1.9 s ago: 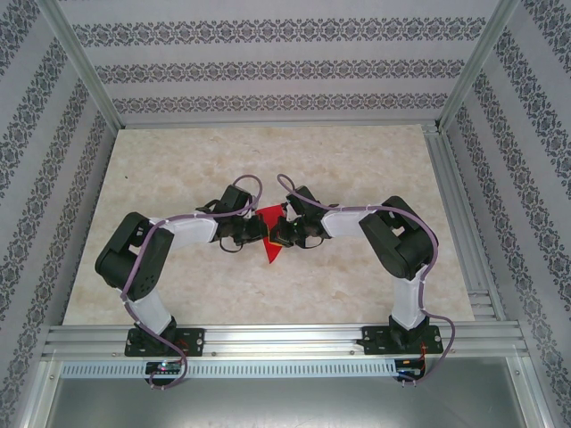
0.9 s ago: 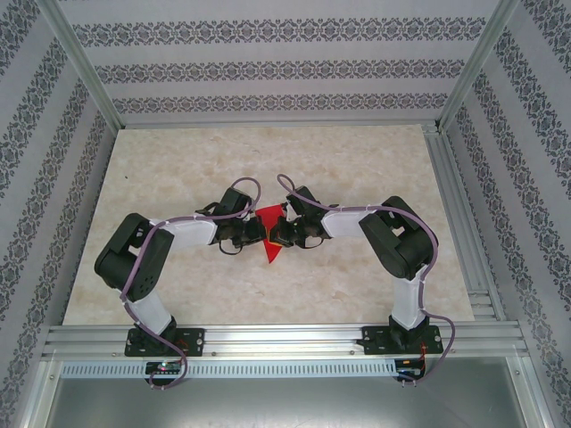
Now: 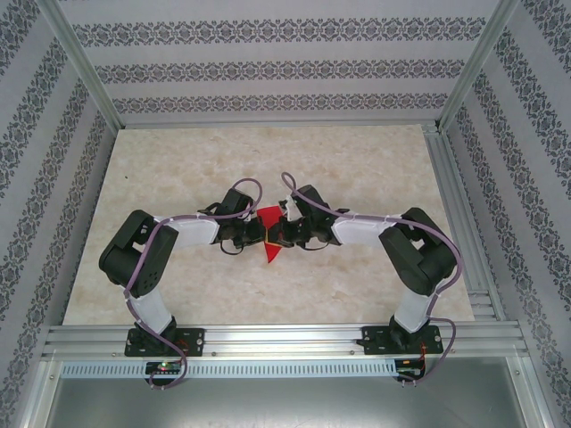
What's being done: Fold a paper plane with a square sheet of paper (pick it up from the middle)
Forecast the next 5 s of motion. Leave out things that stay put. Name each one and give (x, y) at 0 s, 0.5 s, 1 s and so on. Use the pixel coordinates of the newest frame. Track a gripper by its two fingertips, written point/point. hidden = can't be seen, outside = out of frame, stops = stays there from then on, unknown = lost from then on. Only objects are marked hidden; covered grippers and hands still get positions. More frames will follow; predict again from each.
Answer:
robot's right gripper: (266, 242)/(266, 242) (267, 256)/(267, 256) (267, 258)/(267, 258) (268, 257)/(268, 257) (267, 262)/(267, 262) (272, 245)/(272, 246) (277, 249)/(277, 249) (278, 231)/(279, 231) (280, 236)/(281, 236) (280, 235)/(281, 235) (283, 232)/(284, 232)

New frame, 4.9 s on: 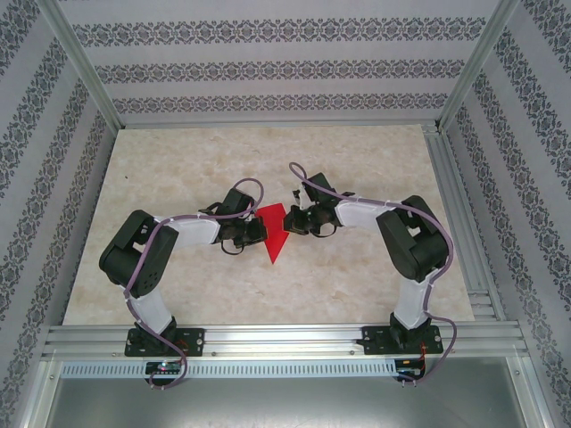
robot's left gripper: (265, 238)/(265, 238) (257, 238)/(261, 237) (271, 238)/(276, 238) (271, 251)/(271, 251) (270, 251)/(270, 251) (270, 252)/(270, 252) (269, 252)/(270, 252) (264, 253)/(269, 252) (261, 241)/(264, 241) (257, 243)/(259, 242) (257, 243)/(259, 242)
robot's right gripper: (283, 230)/(284, 230) (285, 233)/(286, 233) (284, 234)/(285, 234) (283, 233)/(285, 234) (274, 243)/(276, 243) (277, 243)/(278, 243) (285, 230)/(286, 230) (292, 214)/(300, 217) (281, 230)/(290, 234) (279, 233)/(288, 238) (274, 233)/(279, 236)

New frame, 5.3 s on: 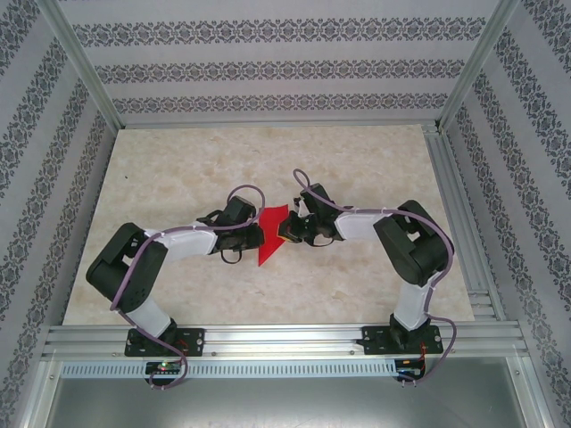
red folded paper: (272, 230) (294, 224) (300, 226) (299, 230) (299, 232) stops
robot's left gripper: (256, 240)/(260, 239) (251, 223)/(270, 222) (264, 222)/(285, 231) (276, 232)/(290, 245) (283, 240)/(291, 250) (286, 241)/(291, 246) (288, 243)/(290, 244) (288, 241)/(289, 242) (286, 241)/(287, 241) (285, 241)/(288, 241) (278, 244)/(284, 244)
robot's right gripper: (277, 235)/(278, 235) (295, 219)/(296, 219) (301, 226)/(301, 226) (300, 233)/(300, 233) (299, 234)/(299, 234) (297, 237)/(297, 238) (302, 214)/(311, 227) (300, 228)/(309, 235) (295, 228)/(303, 235) stops

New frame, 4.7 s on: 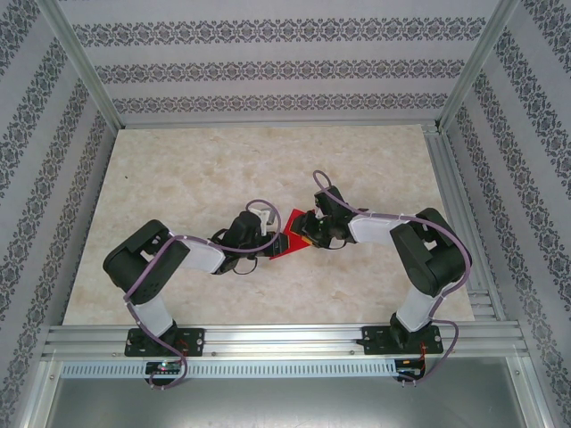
robot's left gripper: (283, 242)/(288, 242) (277, 246)/(283, 246) (276, 251)/(281, 251) (273, 250)/(279, 250) (278, 243)/(282, 243) (286, 239)/(290, 239) (285, 241)/(288, 241) (284, 243)/(285, 243) (282, 242)/(283, 242) (280, 241)/(285, 241) (281, 248)/(286, 248)

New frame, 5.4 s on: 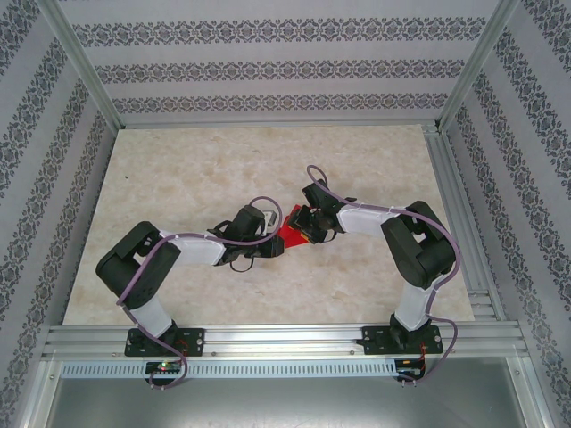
robot's left gripper: (278, 247)/(283, 247) (276, 242)/(282, 242) (271, 247)/(275, 247) (276, 243)/(280, 244) (281, 242)/(282, 242) (286, 242)/(286, 242) (289, 247)/(289, 247) (290, 245)/(291, 245) (286, 242)/(292, 240) (290, 240)/(294, 240) (294, 241)/(294, 241)

